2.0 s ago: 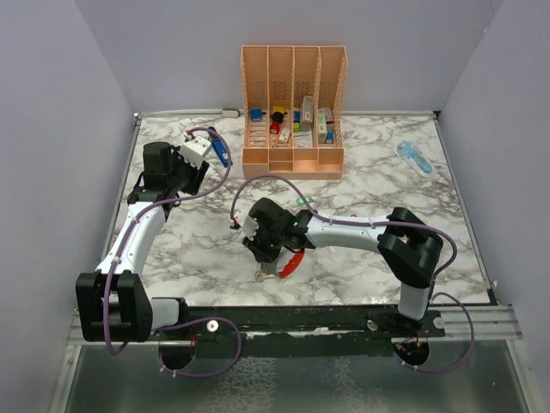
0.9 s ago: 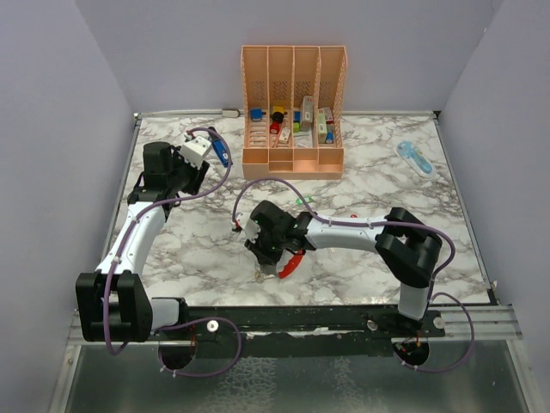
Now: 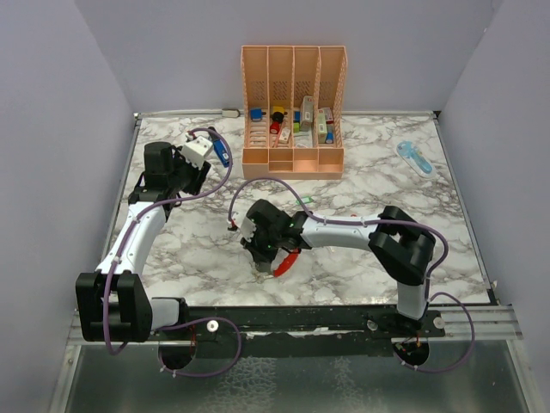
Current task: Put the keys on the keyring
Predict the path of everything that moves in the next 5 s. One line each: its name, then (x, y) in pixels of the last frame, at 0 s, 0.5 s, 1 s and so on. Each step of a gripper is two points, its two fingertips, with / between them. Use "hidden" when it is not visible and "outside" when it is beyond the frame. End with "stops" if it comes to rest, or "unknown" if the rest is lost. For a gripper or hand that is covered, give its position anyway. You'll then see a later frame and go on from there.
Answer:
metal keyring with red handle: (276, 262) (275, 261) (275, 261) (274, 260) (274, 256) (286, 255) (271, 244) stops
key with yellow tag: (262, 276) (263, 276) (263, 276) (262, 274) (263, 276) (260, 257) (269, 243) (276, 238) (280, 243) (284, 247) (284, 249)
key with red tag: hidden hidden hidden hidden (277, 254) (284, 254) hidden hidden hidden (282, 244) (282, 245)
robot's left gripper: (194, 170)/(206, 177) (196, 170)/(208, 178) (195, 170)/(207, 178) (194, 170)/(207, 177) (194, 170)/(207, 177) (205, 171)/(216, 178) (249, 171)/(256, 182) (271, 207)/(270, 218) (272, 212)/(270, 223) (271, 218)/(268, 230) (277, 221)/(273, 234)
robot's right gripper: (255, 261)/(255, 260) (258, 249)/(259, 248) (255, 263)/(258, 255) (250, 265)/(253, 256) (251, 260)/(252, 258) (257, 243)/(258, 242) (268, 221)/(269, 219) (270, 221)/(271, 220) (270, 222)/(271, 221) stops

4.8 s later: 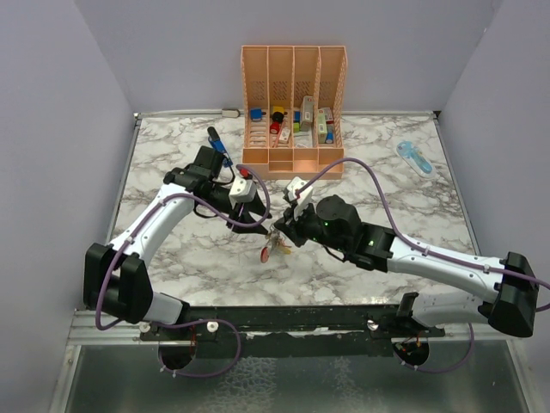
key with yellow tag: (284, 249) (284, 250) (286, 260) (278, 257) (275, 256) (276, 258) (276, 259) (270, 260) (262, 261) hidden (239, 252)
key with red tag: (282, 244) (282, 245) (290, 252) (281, 250) (277, 250) (278, 251) (278, 251) (276, 252) (274, 254) hidden (271, 235)
robot's left gripper: (273, 218)/(269, 232) (277, 228)/(276, 231) (277, 230)/(277, 231) (275, 232)/(274, 232) (274, 233)/(274, 234) (274, 233)/(274, 234) (274, 233)/(274, 233) (267, 236)/(267, 236) (262, 246)/(261, 247) (236, 227)/(232, 252) (214, 190)/(220, 216)
robot's right gripper: (275, 223)/(276, 222) (274, 224)/(274, 223) (280, 226)/(285, 221) (291, 230)/(300, 218) (277, 242)/(281, 234) (272, 243)/(276, 236) (272, 238)/(277, 231) (286, 237)/(293, 227) (286, 254)/(294, 246) (274, 250)/(282, 242) (264, 226)/(272, 220)

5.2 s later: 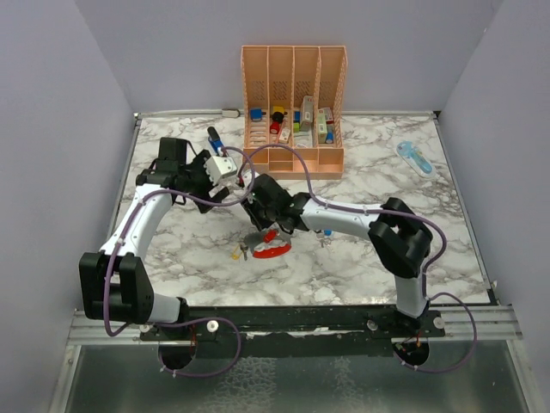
metal keyring with red handle: (269, 244) (269, 244) (272, 245) (277, 247) (276, 235) (277, 232) (283, 235) (287, 252) (290, 264) stops
key with yellow tag: (239, 252) (239, 252) (239, 251) (238, 250) (249, 244) (251, 242) hidden (263, 255) (264, 263) stops
key with red tag: (271, 235) (271, 235) (273, 237) (278, 242) (278, 232) (279, 230) (283, 236) (293, 257) (295, 263) hidden hidden
robot's left gripper: (210, 178)/(222, 202) (209, 171)/(224, 193) (209, 170)/(224, 192) (210, 168)/(226, 190) (227, 175)/(240, 197) (256, 191)/(264, 214) (262, 200)/(267, 223) (237, 187)/(248, 209) (229, 185)/(242, 205) stops
robot's right gripper: (253, 221)/(260, 216) (262, 225)/(268, 220) (268, 226)/(270, 225) (274, 226)/(275, 225) (274, 217)/(275, 216) (271, 215)/(272, 214) (274, 214)/(275, 213) (286, 234)/(287, 233) (290, 248)/(297, 244) (288, 289)/(293, 284) (286, 285)/(291, 281)

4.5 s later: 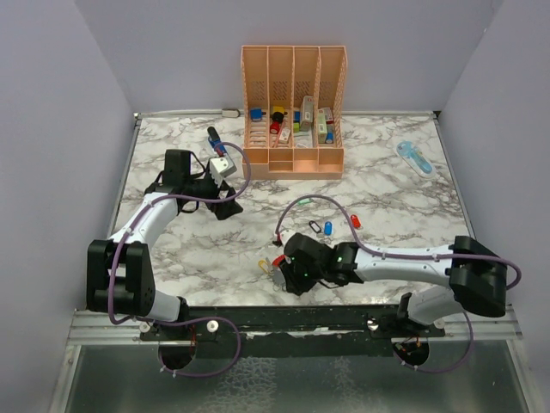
metal keyring with red handle: (290, 268) (290, 268) (290, 268) (290, 268) (289, 267) (283, 267) (283, 271) (287, 263) (285, 254) (286, 248) (288, 247)
key with yellow tag: (265, 267) (265, 267) (265, 267) (265, 267) (265, 268) (270, 274) (281, 283) (287, 275) (281, 261) (279, 253) (282, 253)
key with red tag: hidden hidden hidden hidden hidden hidden (299, 273) hidden hidden (304, 256) (307, 252)
robot's left gripper: (230, 188)/(243, 208) (231, 189)/(243, 209) (231, 189)/(243, 209) (231, 189)/(243, 209) (231, 187)/(243, 208) (257, 183)/(262, 209) (283, 213)/(277, 239) (285, 208)/(277, 236) (289, 210)/(286, 235) (289, 214)/(284, 240) (293, 214)/(285, 240)
robot's right gripper: (288, 288)/(293, 284) (286, 285)/(291, 281) (285, 282)/(290, 278) (287, 282)/(291, 280) (292, 280)/(293, 279) (285, 264)/(287, 263) (282, 252)/(283, 251) (290, 244)/(292, 243) (294, 236)/(295, 235) (295, 234)/(296, 233) (298, 232)/(300, 231)

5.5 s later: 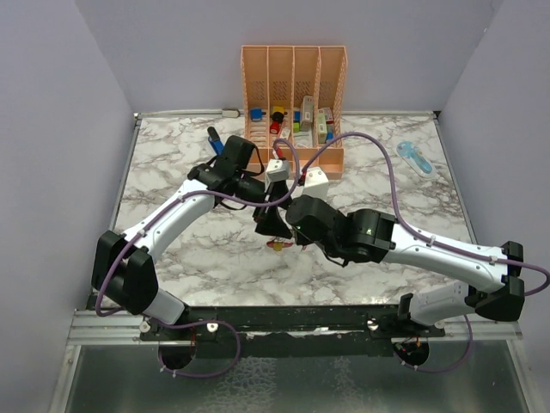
metal keyring with red handle: (286, 242) (292, 241) (296, 243) (297, 258) (303, 260) (303, 260) (303, 260) (303, 260) (303, 260) hidden hidden
key with yellow tag: (278, 246) (299, 251) (314, 260) (311, 281) (317, 281) stops
key with red tag: (304, 247) (305, 253) (303, 261) (303, 273) hidden hidden hidden (324, 263) stops
robot's left gripper: (298, 212)/(293, 236) (295, 212)/(290, 239) (285, 201)/(282, 229) (289, 200)/(279, 230) (252, 165)/(256, 190) (248, 158)/(263, 170) (249, 154)/(264, 166) (250, 154)/(264, 165) (250, 153)/(264, 165) (250, 153)/(264, 165) (240, 151)/(256, 161)
robot's right gripper: (293, 223)/(295, 223) (297, 224)/(298, 223) (295, 231)/(297, 231) (298, 234)/(299, 233) (317, 248)/(332, 246) (305, 265)/(314, 263) (305, 268)/(313, 266) (313, 262)/(320, 261) (311, 269)/(316, 268) (305, 267)/(310, 265) (294, 278)/(300, 275)

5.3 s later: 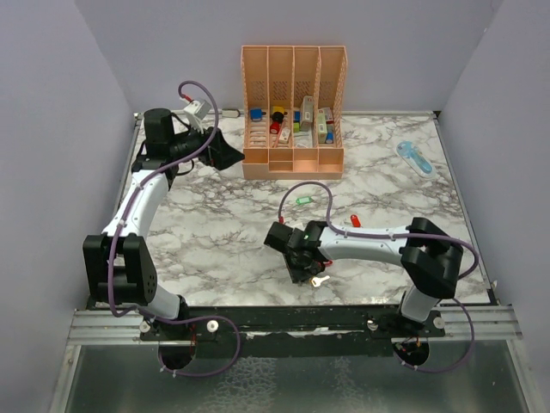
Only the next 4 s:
metal keyring with red handle: hidden hidden hidden hidden (287, 252) (292, 224) (283, 209) (283, 206) (292, 200)
key with yellow tag: (318, 281) (318, 280) (320, 279) (318, 277) (302, 267) hidden (266, 239) (272, 235) (290, 217)
key with red tag: (324, 263) (324, 263) (324, 263) (321, 264) (305, 270) hidden (284, 229) (289, 224) (296, 220)
robot's left gripper: (228, 145)/(244, 155) (226, 145)/(243, 154) (225, 144)/(242, 154) (225, 144)/(242, 153) (237, 146)/(251, 161) (269, 155)/(277, 179) (286, 162)/(292, 188) (283, 168)/(287, 196) (284, 162)/(289, 190)
robot's right gripper: (297, 280)/(303, 278) (297, 278)/(300, 277) (298, 281)/(304, 279) (304, 279)/(305, 278) (301, 241)/(302, 240) (305, 205)/(306, 205) (292, 192)/(293, 193) (291, 188)/(292, 189) (291, 194)/(291, 195)

